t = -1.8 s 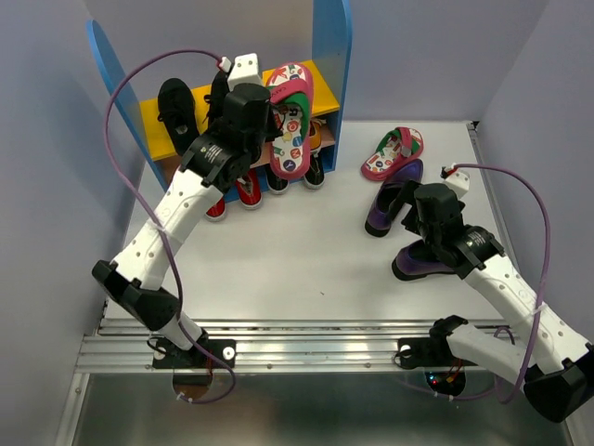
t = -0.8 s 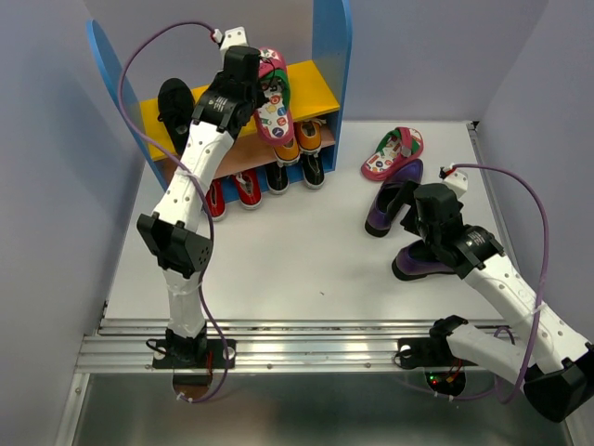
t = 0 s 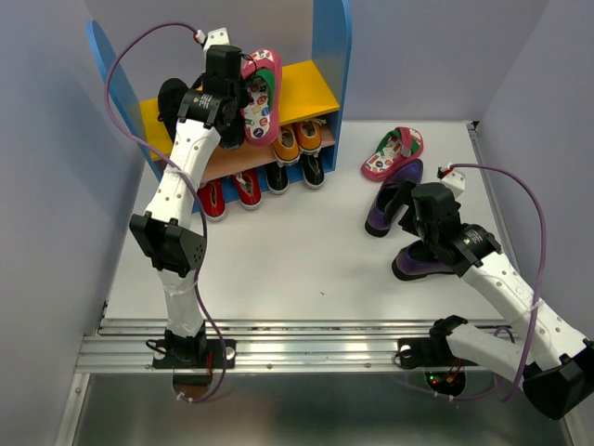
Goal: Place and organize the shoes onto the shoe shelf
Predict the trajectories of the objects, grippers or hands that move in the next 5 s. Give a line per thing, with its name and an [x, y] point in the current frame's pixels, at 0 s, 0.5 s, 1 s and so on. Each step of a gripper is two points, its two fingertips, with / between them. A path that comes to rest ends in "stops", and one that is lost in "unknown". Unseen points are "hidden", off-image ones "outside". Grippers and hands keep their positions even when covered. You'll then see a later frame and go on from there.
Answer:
pink patterned sandal: [393, 153] [393, 153] [393, 153] [393, 153] [393, 153] [393, 153] [392, 153] [394, 146] [388, 144] [345, 214] [331, 244]
robot's left gripper: [236, 95]/[237, 95] [237, 93]/[238, 92] [240, 94]/[242, 93] [236, 90]/[253, 83] [204, 62]/[227, 52] [225, 122]/[241, 119] [205, 163]/[225, 160] [203, 178]/[223, 175] [200, 175]/[221, 171] [196, 172]/[217, 167] [194, 176]/[215, 171]
robot's right gripper: [388, 205]/[419, 219] [389, 205]/[420, 219] [392, 206]/[422, 221] [395, 208]/[427, 222] [390, 200]/[423, 211] [401, 158]/[429, 172] [391, 145]/[414, 156] [401, 147]/[402, 147] [417, 131]/[418, 131] [347, 208]/[349, 208] [331, 224]/[347, 218]

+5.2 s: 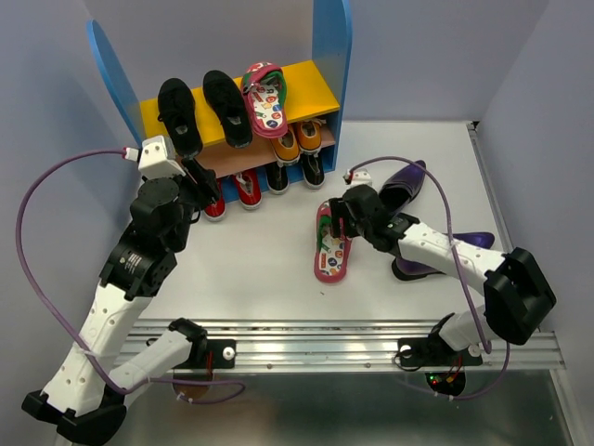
pink patterned sandal: [332, 241] [332, 241] [334, 242] [331, 217] [324, 162] [321, 116] [310, 94] [303, 84] [306, 82] [305, 88] [308, 88]
robot's left gripper: [192, 177]/[212, 171] [195, 180]/[216, 173] [195, 180]/[217, 173] [182, 180]/[204, 171] [167, 182]/[189, 172] [162, 186]/[183, 175] [162, 187]/[183, 177] [162, 189]/[183, 178] [160, 190]/[181, 179] stops
robot's right gripper: [333, 224]/[358, 219] [340, 240]/[365, 240] [344, 240]/[345, 240] [348, 213]/[348, 213] [344, 151]/[345, 151] [340, 112]/[341, 112] [330, 90]/[331, 90] [322, 82]/[323, 82] [328, 77]/[329, 78] [314, 71]/[334, 74] [327, 67]/[350, 71]

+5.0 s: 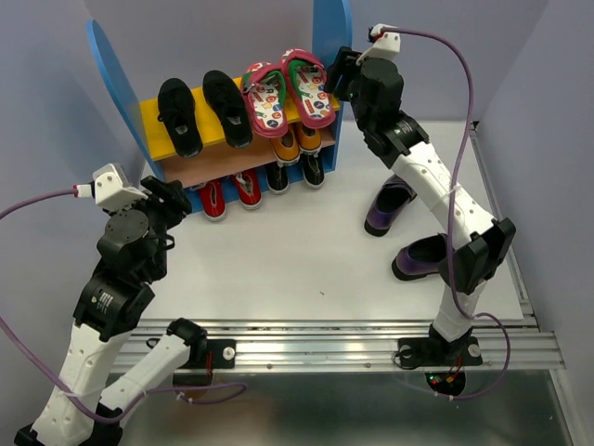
purple loafer: [394, 198] [394, 198] [394, 198] [394, 198] [394, 198] [394, 198] [394, 198] [394, 198] [389, 197] [349, 210] [324, 235]
robot's left gripper: [158, 191]/[179, 180] [161, 188]/[181, 177] [160, 188]/[181, 178] [159, 189]/[179, 178] [159, 189]/[180, 178] [160, 188]/[181, 177] [183, 175]/[205, 169] [189, 170]/[211, 166] [181, 175]/[208, 168] [186, 178]/[210, 171] [254, 229]/[275, 228]
robot's right gripper: [327, 67]/[350, 71] [318, 111]/[349, 119] [316, 105]/[337, 125] [315, 105]/[322, 115] [314, 102]/[322, 112] [316, 106]/[335, 126] [370, 151]/[397, 168] [390, 202]/[414, 217] [391, 212]/[396, 215] [368, 225]/[368, 225] [340, 254]/[340, 254]

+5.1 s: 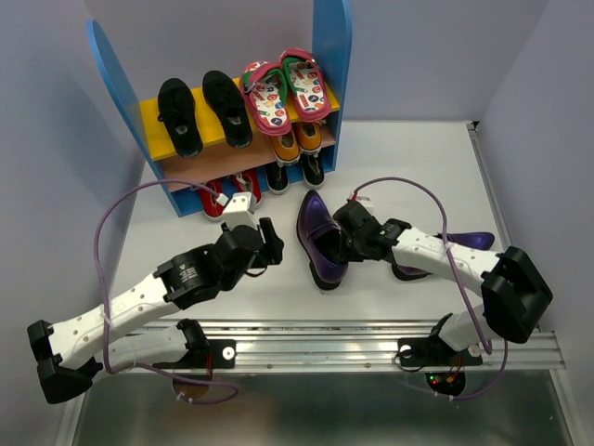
purple loafer: [320, 240] [317, 241] [317, 242] [319, 242] [318, 244] [305, 250] [268, 231] [229, 217] [213, 200] [209, 186] [197, 175]
robot's left gripper: [260, 243]/[281, 241] [270, 268]/[295, 262] [285, 267]/[313, 260] [300, 261]/[326, 253] [308, 269]/[316, 266] [286, 273]/[286, 273] [248, 267]/[248, 267] [207, 247]/[207, 247] [196, 226]/[196, 226] [190, 211]/[190, 211] [181, 198]/[181, 198]
robot's right gripper: [340, 255]/[341, 255] [327, 257]/[338, 258] [346, 224]/[378, 231] [372, 217]/[405, 228] [372, 223]/[405, 233] [372, 223]/[404, 234] [373, 222]/[407, 232] [374, 218]/[408, 229] [374, 218]/[408, 229] [376, 217]/[410, 228] [378, 216]/[412, 227]

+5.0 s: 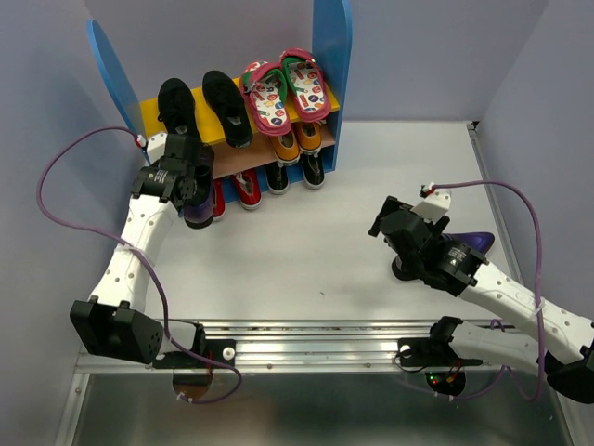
purple loafer: [197, 175] [191, 169] [188, 166] [187, 164] [187, 164] [189, 167] stops
robot's left gripper: [181, 198]/[181, 198] [176, 192]/[176, 192] [173, 187]/[173, 187] [175, 187]/[175, 187] [174, 186]/[175, 186] [170, 188]/[183, 180] [165, 180]/[179, 171] [166, 192]/[181, 183] [173, 200]/[186, 191] [177, 202]/[187, 195] [182, 204]/[182, 204]

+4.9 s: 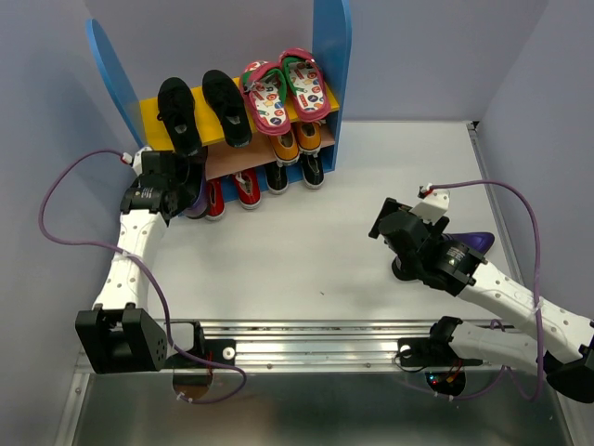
purple loafer: [191, 168] [194, 167] [192, 164] [190, 160] [185, 153] stops
purple loafer: [442, 256] [442, 256] [442, 256] [442, 256] [442, 256] [442, 256] [442, 256] [442, 256] [442, 255] [356, 230] [334, 247]
robot's left gripper: [183, 203]/[183, 203] [178, 197]/[178, 197] [175, 187]/[175, 187] [174, 184]/[174, 184] [172, 180]/[172, 180] [167, 178]/[176, 164] [161, 182]/[174, 167] [155, 188]/[172, 173] stops
robot's right gripper: [378, 218]/[412, 229] [379, 218]/[413, 229] [381, 217]/[414, 228] [381, 217]/[415, 228] [381, 217]/[415, 228] [377, 222]/[410, 233] [392, 239]/[422, 257] [400, 238]/[424, 258] [403, 245]/[404, 245] [335, 252]/[335, 252] [311, 276]/[337, 259]

